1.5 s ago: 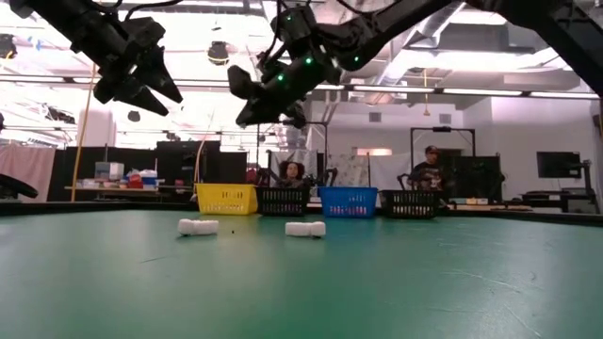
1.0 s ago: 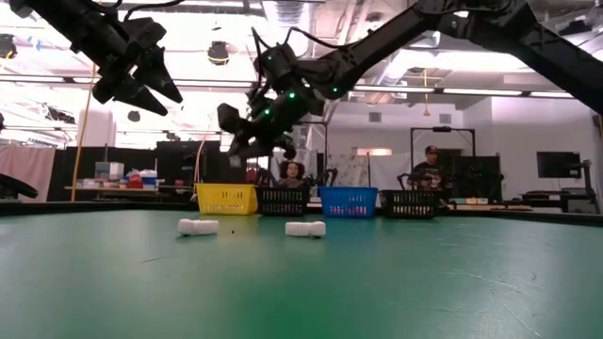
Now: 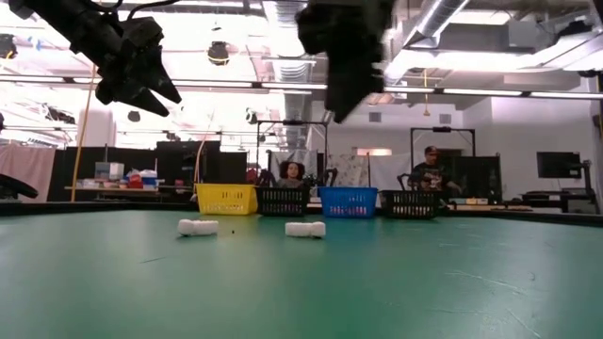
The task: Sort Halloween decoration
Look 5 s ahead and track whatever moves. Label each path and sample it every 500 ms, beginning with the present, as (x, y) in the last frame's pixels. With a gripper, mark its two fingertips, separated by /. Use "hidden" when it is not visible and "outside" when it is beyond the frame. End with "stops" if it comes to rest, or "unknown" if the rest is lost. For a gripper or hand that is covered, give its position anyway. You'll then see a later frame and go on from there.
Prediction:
white plastic vampire teeth: (305, 229) (305, 228) (304, 227) (307, 228) (312, 230) (316, 230) (249, 177) (239, 162) (232, 151) hidden hidden
robot's right gripper: (323, 106)/(333, 119) (286, 148)/(302, 157) (269, 237)/(292, 237) (261, 166)/(283, 175) (295, 224)/(315, 222) (303, 246)/(310, 246) (240, 177)/(244, 178) (241, 123)/(244, 124) (223, 152)/(228, 154) (227, 146)/(243, 154) (229, 134)/(230, 149)

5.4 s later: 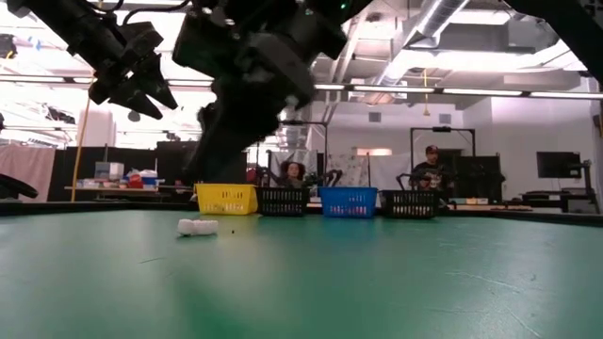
white plastic vampire teeth: (198, 227) (198, 227) (201, 228) (204, 188) (220, 157) (246, 152) (245, 148) hidden hidden hidden hidden
robot's left gripper: (163, 117)/(176, 107) (160, 120)/(173, 110) (160, 120)/(172, 110) (159, 120)/(172, 111) (159, 119)/(173, 111) (158, 119)/(173, 110) (158, 119)/(173, 110) (159, 119)/(173, 110) (157, 121)/(170, 113) (184, 71)/(194, 49) outside
robot's right gripper: (191, 174)/(186, 180) (186, 236)/(180, 233) (188, 264)/(188, 262) (196, 184)/(198, 184) (213, 144)/(215, 144) (239, 147)/(242, 148) (236, 141)/(243, 144) (234, 101)/(245, 108) (279, 10)/(287, 19) outside outside

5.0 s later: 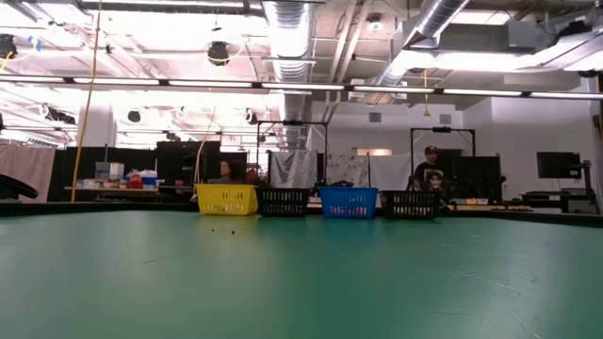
robot's left gripper: outside outside (148, 28)/(154, 4) (141, 48)/(145, 22) (151, 66)/(153, 40) (150, 91)/(151, 66) (148, 99)/(152, 74) (154, 66)/(146, 36) (146, 98)/(142, 75) (152, 103)/(145, 79) (152, 100)/(143, 75)
robot's right gripper: outside outside outside/(472, 0) outside/(489, 16) (482, 18)/(480, 35) (476, 43)/(472, 58) (475, 61)/(471, 75) (503, 16)/(485, 32) (483, 67)/(470, 80) (471, 80)/(460, 90) (467, 86)/(458, 95)

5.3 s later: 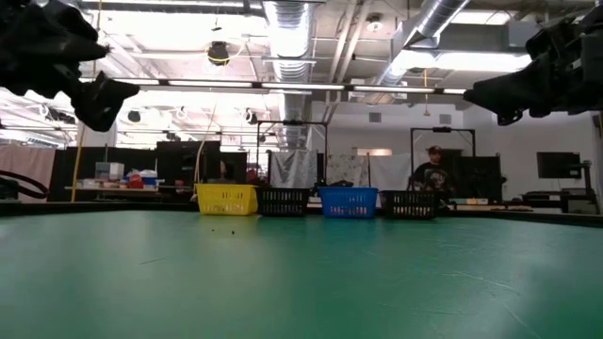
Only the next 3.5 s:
robot's left gripper: (133, 84)/(104, 48) (124, 83)/(80, 59) stops

